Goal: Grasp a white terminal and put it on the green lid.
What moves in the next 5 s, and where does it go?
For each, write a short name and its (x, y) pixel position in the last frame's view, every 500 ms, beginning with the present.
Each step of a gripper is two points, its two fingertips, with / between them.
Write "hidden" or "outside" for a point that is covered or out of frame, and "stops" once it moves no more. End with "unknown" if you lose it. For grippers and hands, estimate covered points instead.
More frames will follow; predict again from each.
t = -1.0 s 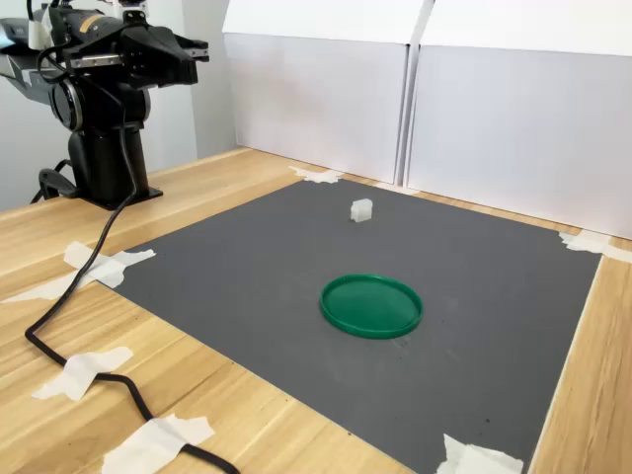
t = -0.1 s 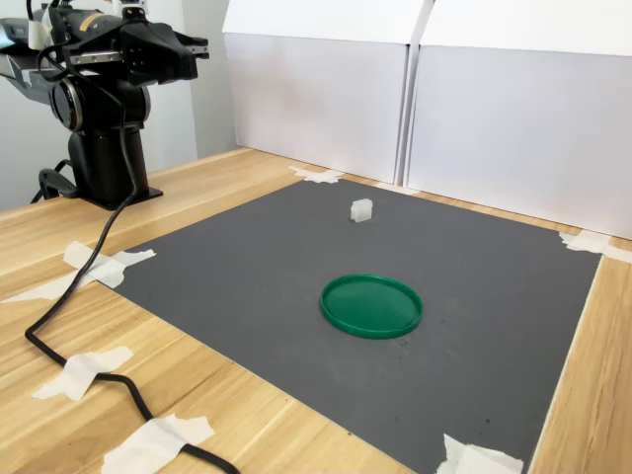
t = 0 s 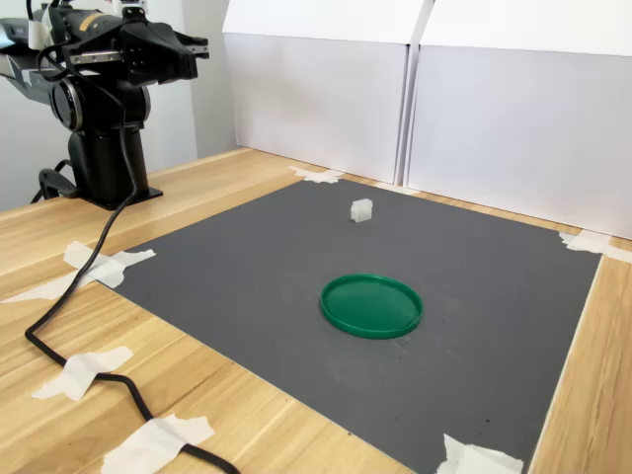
white plastic terminal: (361, 210) (361, 210) (361, 210) (361, 210) (361, 210) (361, 210) (361, 210) (362, 209) (362, 208) (353, 199) (347, 239)
black robot gripper: (191, 67)/(196, 65) (198, 74)/(204, 72) (226, 93)/(232, 90) (269, 140)/(273, 137) (325, 153)/(319, 146) (347, 183)/(332, 168) (361, 210)/(342, 190) (366, 220)/(350, 202) (366, 217)/(358, 209) (356, 208)/(352, 202) (350, 252)/(348, 244)

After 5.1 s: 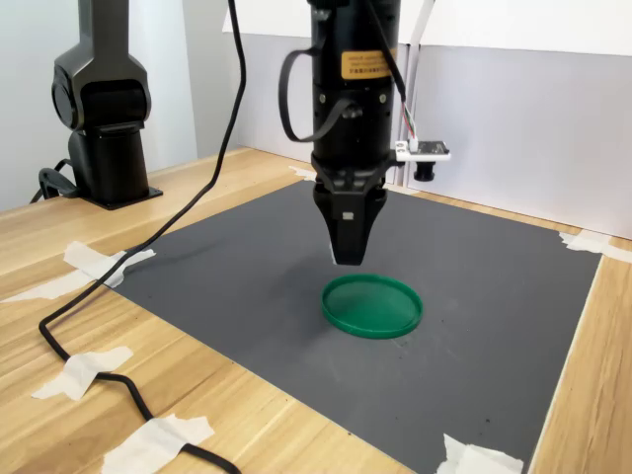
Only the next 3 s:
white plastic terminal: (347, 250) (369, 291) stops
black robot gripper: (349, 264)/(348, 255) (371, 307)/(370, 297) (372, 320)/(371, 285) (418, 155)/(415, 147) (291, 47)/(297, 42) (217, 108)/(223, 104) (204, 105)/(209, 102)

